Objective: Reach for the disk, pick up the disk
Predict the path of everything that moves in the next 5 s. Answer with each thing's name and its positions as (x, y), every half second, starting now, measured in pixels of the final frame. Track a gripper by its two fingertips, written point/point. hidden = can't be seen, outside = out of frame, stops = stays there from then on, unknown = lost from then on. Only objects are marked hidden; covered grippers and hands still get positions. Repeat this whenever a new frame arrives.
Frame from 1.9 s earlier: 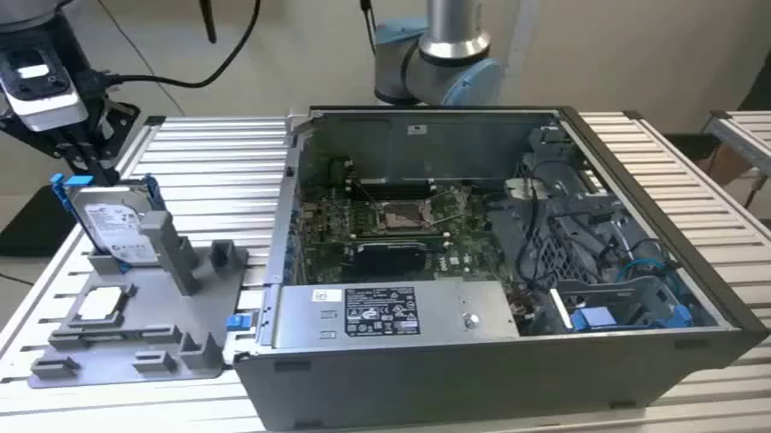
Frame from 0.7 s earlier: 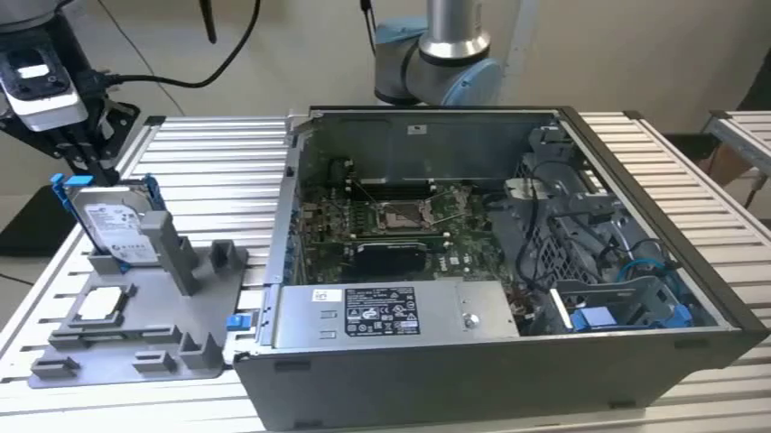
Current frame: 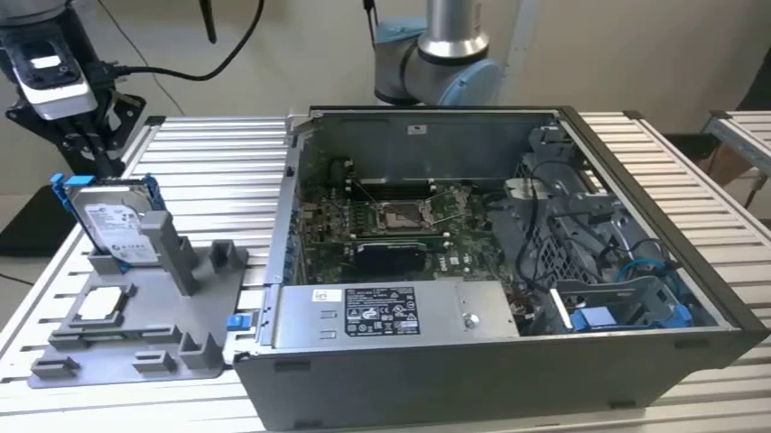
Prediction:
gripper: (129, 187)/(129, 187) (124, 179)/(124, 179) (105, 180)/(105, 180) (90, 181)/(90, 181) (83, 184)/(83, 184) stops

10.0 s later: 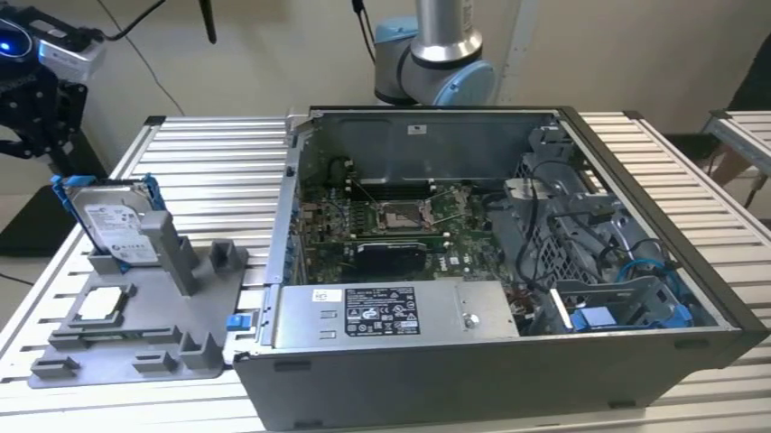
gripper: (76, 189)/(76, 189) (81, 189)/(81, 189) (81, 189)/(81, 189) (82, 189)/(82, 189) (83, 187)/(83, 187) (84, 186)/(84, 186) (84, 186)/(84, 186) (85, 186)/(85, 186) (85, 186)/(85, 186) (92, 154)/(65, 204) (92, 154)/(65, 204)

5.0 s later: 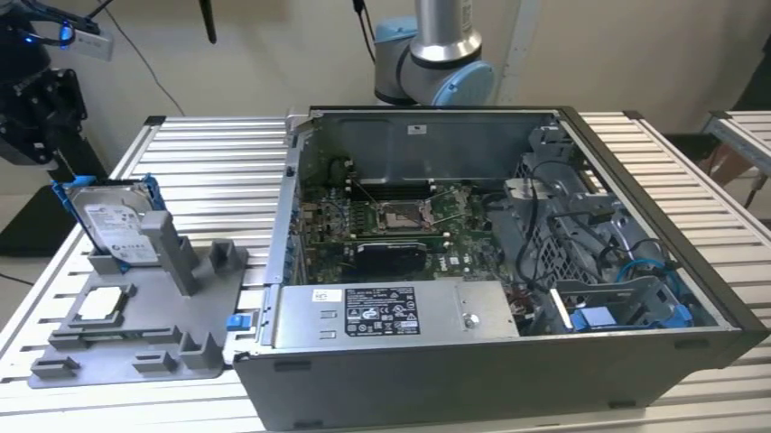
gripper: (92, 154)/(65, 204) (92, 154)/(66, 204) (92, 154)/(66, 204) (94, 157)/(68, 206) (95, 161)/(70, 210) (97, 164)/(73, 213) (98, 167)/(75, 216) (100, 170)/(77, 220) (102, 174)/(80, 224) (104, 179)/(84, 229) (107, 184)/(87, 233)

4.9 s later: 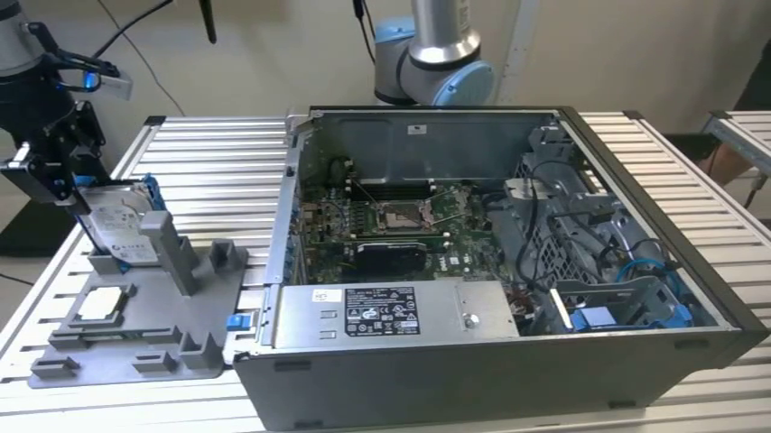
gripper: (106, 183)/(87, 232) (109, 188)/(91, 237) (112, 192)/(94, 241) (115, 196)/(97, 246) (117, 201)/(101, 250) (119, 204)/(103, 253) (119, 204)/(104, 253) (119, 204)/(104, 253) (119, 204)/(104, 253) (119, 204)/(104, 253) (118, 217)/(109, 245)

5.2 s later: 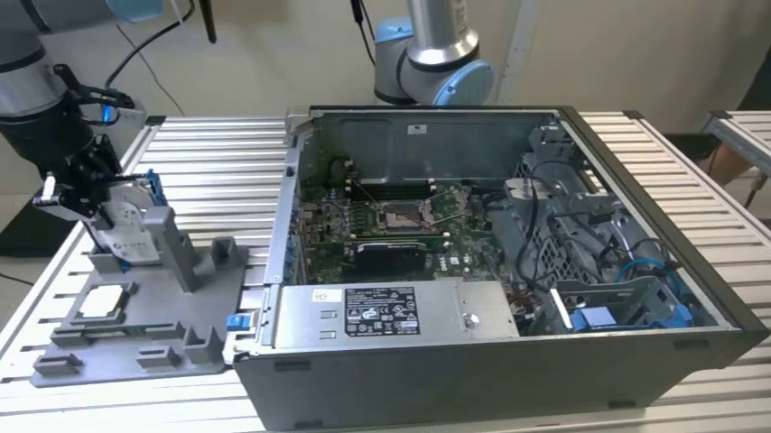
hard disk in blue caddy: (122, 220) (122, 220) (122, 220) (121, 219) (120, 216) (118, 210) (115, 204) (113, 198) (110, 192) (108, 186) (104, 178)
gripper: (116, 234)/(116, 234) (116, 234)/(116, 234) (116, 234)/(116, 234) (116, 232)/(116, 232) (113, 229)/(113, 229) (111, 225)/(111, 225) (108, 219)/(108, 219) (103, 212)/(103, 212) (99, 205)/(99, 205) (95, 198)/(95, 198) (91, 192)/(91, 192)

